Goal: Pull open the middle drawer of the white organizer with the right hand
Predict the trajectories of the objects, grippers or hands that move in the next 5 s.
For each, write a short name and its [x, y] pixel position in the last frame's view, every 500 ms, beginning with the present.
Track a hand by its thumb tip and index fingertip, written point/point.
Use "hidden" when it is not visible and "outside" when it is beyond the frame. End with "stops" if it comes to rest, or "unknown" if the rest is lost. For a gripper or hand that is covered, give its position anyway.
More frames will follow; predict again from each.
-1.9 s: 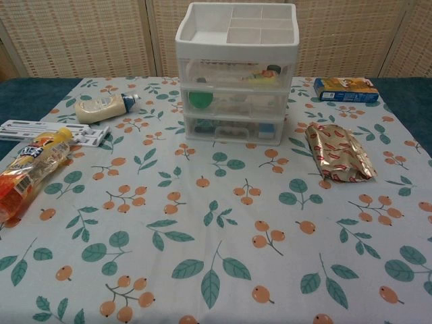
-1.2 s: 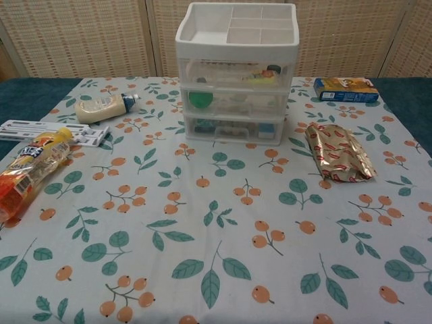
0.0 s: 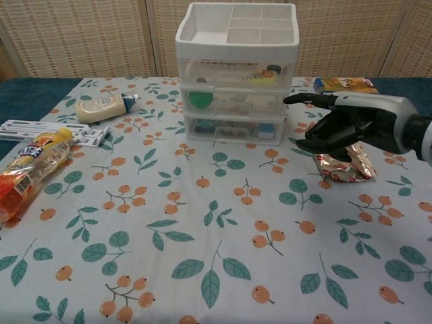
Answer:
green ball: [200, 97] [200, 97] [200, 97] [200, 97] [200, 96] [199, 96] [202, 94] [218, 89] [223, 91] [221, 97] [223, 98]
right robot hand: [296, 143]/[283, 101] [257, 140]/[253, 113] [236, 135]/[236, 114] [221, 131]/[223, 113] [216, 130]/[216, 113] [215, 131]/[214, 114] [220, 134]/[215, 119] [222, 139]/[214, 121] [253, 126]/[238, 94] [268, 123]/[254, 90] [268, 126]/[255, 94]

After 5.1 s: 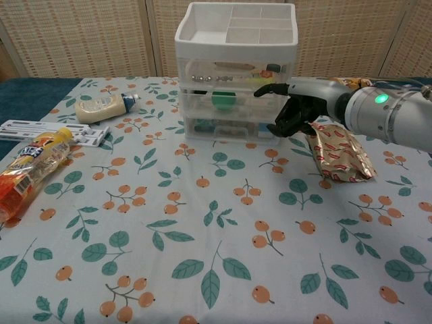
clear plastic drawer: [233, 101] [233, 101] [233, 107] [232, 118] [233, 128] [235, 131] stops
small white round cap: hidden hidden [238, 106] [238, 116] [239, 126] [242, 131] stops
green ball: [223, 99] [225, 99] [224, 105] [221, 117] [218, 128] [213, 132] [195, 137] stops
small black bottle: [200, 88] [200, 88] [199, 92] [195, 101] [193, 112] [194, 117] stops
right robot hand: [267, 126]/[254, 95] [265, 124]/[252, 99] [268, 127]/[254, 110] [270, 137]/[253, 124] [279, 149]/[257, 135] [289, 148]/[264, 129] [299, 138]/[263, 93] [287, 127]/[254, 97] [269, 125]/[242, 104] [256, 132]/[235, 116] [254, 138]/[236, 124]

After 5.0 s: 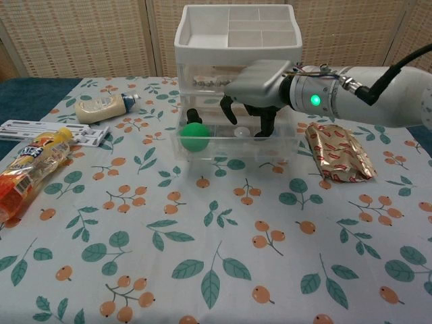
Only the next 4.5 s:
small white round cap: [242, 132] [242, 132] [242, 132] [242, 134] [236, 114] [292, 117] [333, 171] [303, 182] stops
right robot hand: [254, 138]/[236, 124] [248, 140]/[231, 126] [248, 140]/[235, 129] [247, 140]/[236, 130] [242, 122]/[229, 110] [298, 127]/[283, 111] [340, 180]/[323, 164] [346, 186]/[313, 159] [385, 158]/[351, 125] outside

